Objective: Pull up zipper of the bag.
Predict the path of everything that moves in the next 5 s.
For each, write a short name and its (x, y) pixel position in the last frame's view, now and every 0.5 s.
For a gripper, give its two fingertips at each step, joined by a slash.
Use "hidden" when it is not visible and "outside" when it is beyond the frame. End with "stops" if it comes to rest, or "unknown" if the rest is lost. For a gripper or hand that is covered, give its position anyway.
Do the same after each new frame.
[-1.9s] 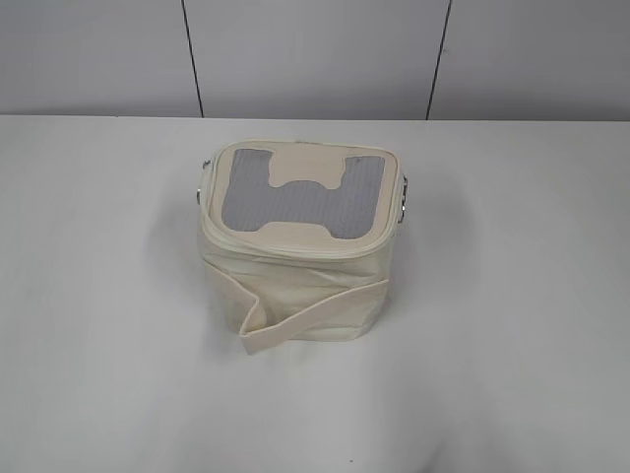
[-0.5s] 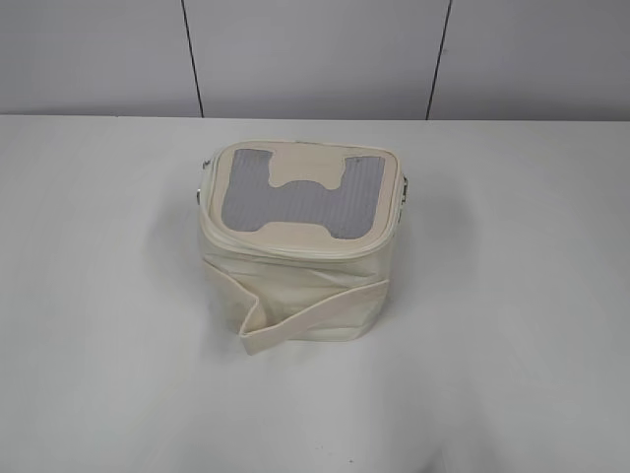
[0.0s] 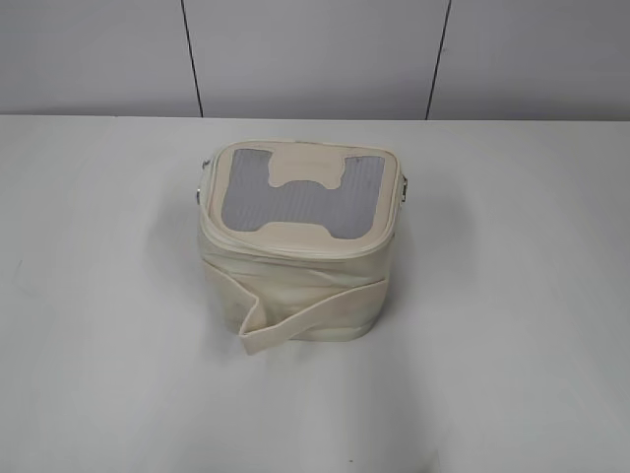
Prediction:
metal ring zipper pull: (201, 183) (201, 183) (201, 183) (201, 183) (201, 183) (200, 181) (200, 180) (200, 180) (198, 180) (192, 180) (186, 180)
robot's left gripper: outside outside outside outside outside (76, 145)/(105, 155) (165, 182)/(184, 205) (181, 173)/(199, 196) (191, 178)/(206, 197) (205, 189)/(205, 189) (174, 200)/(174, 200)
robot's right gripper: outside (366, 16)/(383, 14) (275, 97)/(289, 94) (259, 141)/(275, 135) (268, 154)/(270, 153) stops

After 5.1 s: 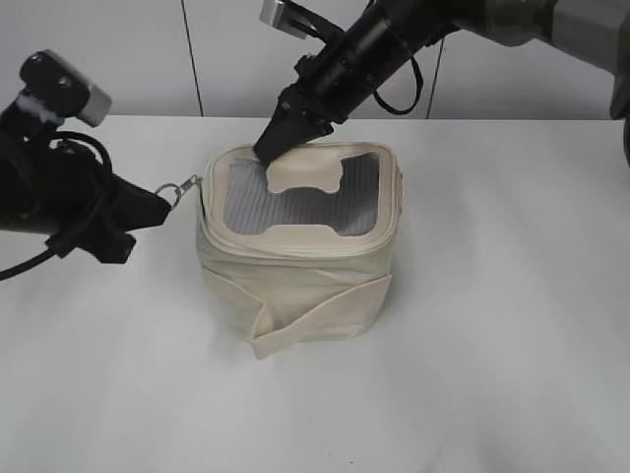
metal ring zipper pull: (177, 192) (204, 267) (282, 292) (307, 288) (281, 276) (273, 283) stops
robot's left gripper: (166, 212)/(166, 212) (208, 290)/(209, 291) (292, 328)/(293, 328) (321, 322)/(321, 322) (259, 299)/(288, 327) (202, 115)/(226, 123) (329, 105)/(343, 119) (360, 147)/(371, 162) (360, 161)/(361, 163) stops
robot's right gripper: (262, 155)/(264, 154) (254, 156)/(256, 156) (256, 155)/(258, 155) (258, 154)/(260, 154) (285, 123)/(303, 129) (392, 86)/(409, 98) (434, 183)/(451, 185) (435, 185)/(452, 185) (418, 201)/(435, 199) (414, 219)/(433, 212) (400, 227)/(420, 218)

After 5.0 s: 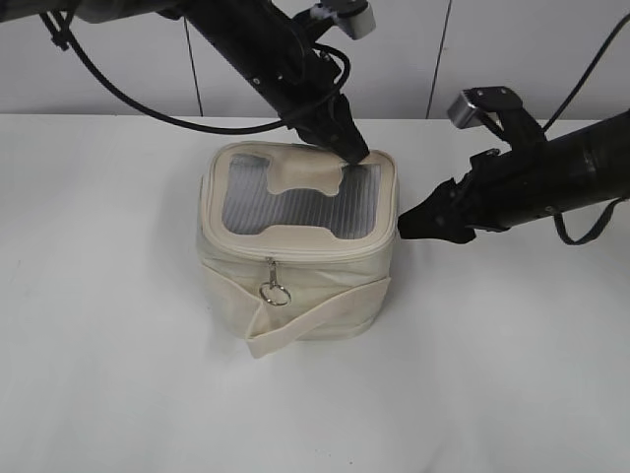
metal ring zipper pull: hidden hidden hidden (412, 235) (376, 278) hidden hidden (377, 270) (377, 270) (375, 270) hidden
robot's right gripper: (400, 227)/(420, 218) (390, 213)/(400, 209) (406, 241)/(407, 241) (441, 272)/(441, 271) (340, 329)/(341, 328) (252, 337)/(253, 336) (336, 354)/(372, 338) (362, 321)/(404, 309) (360, 296)/(382, 291) (342, 320)/(343, 320) (297, 303)/(298, 303)

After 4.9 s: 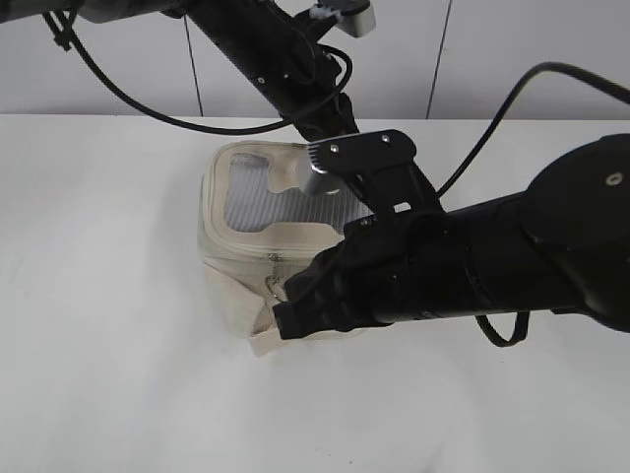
metal ring zipper pull: (276, 280) (276, 280) (276, 280) (275, 280) (259, 277) (231, 269) (237, 272) stops
metal ring zipper pull: hidden (376, 272) (376, 270) (352, 280) (297, 282) (235, 272) (241, 277) stops
robot's left gripper: (358, 156)/(360, 158) (358, 156)/(360, 158) (358, 156)/(360, 158) (358, 157)/(359, 158) (358, 157)/(360, 159) (357, 157)/(359, 158) (332, 139)/(346, 148) (274, 98)/(289, 106) outside/(5, 143) outside outside
robot's right gripper: (292, 293)/(292, 293) (370, 334)/(419, 318) (351, 284)/(402, 269) (360, 291)/(361, 290) (298, 280)/(300, 280) (229, 275)/(231, 275) (317, 303)/(355, 291) (415, 288)/(458, 277) outside outside outside

